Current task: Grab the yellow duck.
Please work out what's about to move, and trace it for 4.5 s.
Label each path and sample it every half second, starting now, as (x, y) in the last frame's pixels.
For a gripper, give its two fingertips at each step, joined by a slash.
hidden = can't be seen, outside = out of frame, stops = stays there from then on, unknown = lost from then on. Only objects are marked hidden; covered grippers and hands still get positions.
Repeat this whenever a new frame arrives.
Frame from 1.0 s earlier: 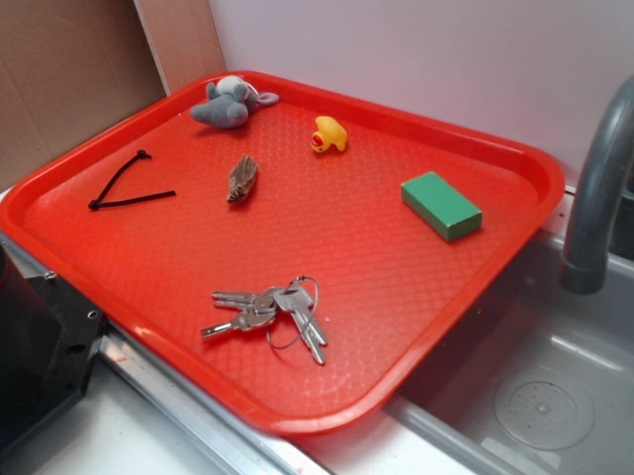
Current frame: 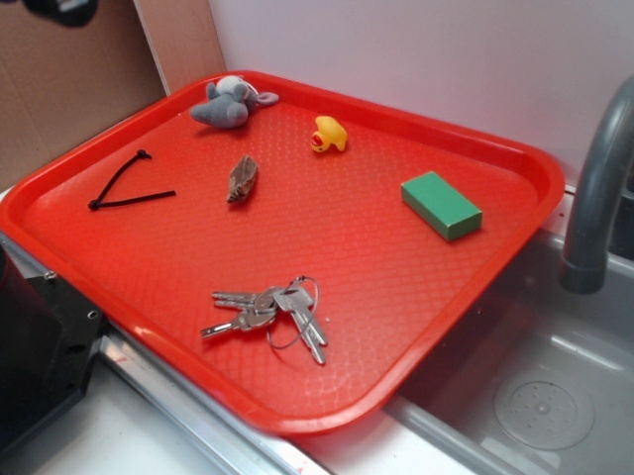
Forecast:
black robot gripper: (8, 1)/(64, 24) (112, 16)/(175, 39) (190, 29)/(256, 51) (230, 38)/(294, 60) (271, 47)/(332, 69) (311, 57)/(370, 77) (317, 101)/(365, 130) (300, 117)/(342, 149) (310, 136)/(353, 164) (311, 138)/(345, 162)

